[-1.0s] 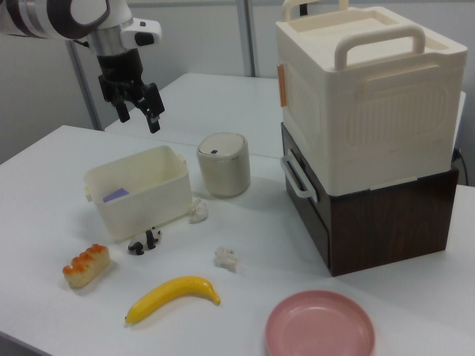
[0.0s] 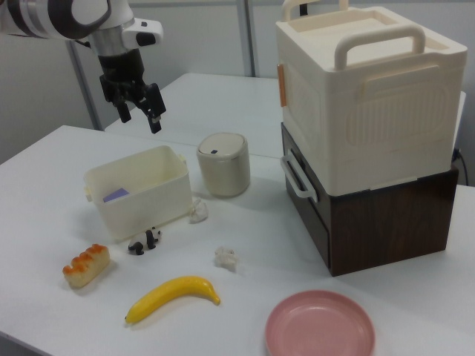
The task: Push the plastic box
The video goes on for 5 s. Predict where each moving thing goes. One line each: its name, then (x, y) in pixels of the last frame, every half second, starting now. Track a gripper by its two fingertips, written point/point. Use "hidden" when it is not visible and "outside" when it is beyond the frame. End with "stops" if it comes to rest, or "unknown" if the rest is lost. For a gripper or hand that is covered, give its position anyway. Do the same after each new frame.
cream plastic box: (140, 193) (140, 193) (140, 193) (140, 193) (140, 193) (140, 193) (140, 193) (140, 193) (139, 192) (137, 190) (131, 181)
gripper: (156, 131)/(129, 122) (156, 131)/(129, 121) (158, 130)/(127, 123) (166, 144)/(126, 149) (181, 168)/(143, 180) (182, 183)/(147, 197) (177, 197)/(142, 210) (173, 198)/(140, 211) (174, 196)/(141, 210) (174, 190)/(143, 205) (169, 173)/(141, 191)

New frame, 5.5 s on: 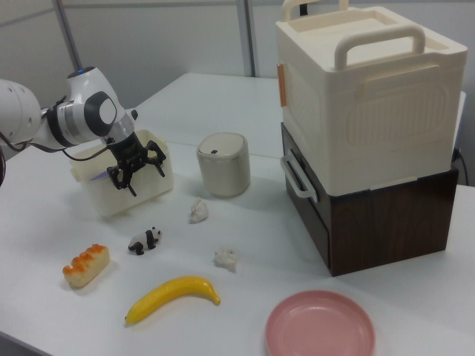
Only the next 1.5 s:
gripper: (162, 177)/(136, 195) (169, 150)/(142, 169) (162, 125)/(129, 137) (156, 130)/(127, 122)

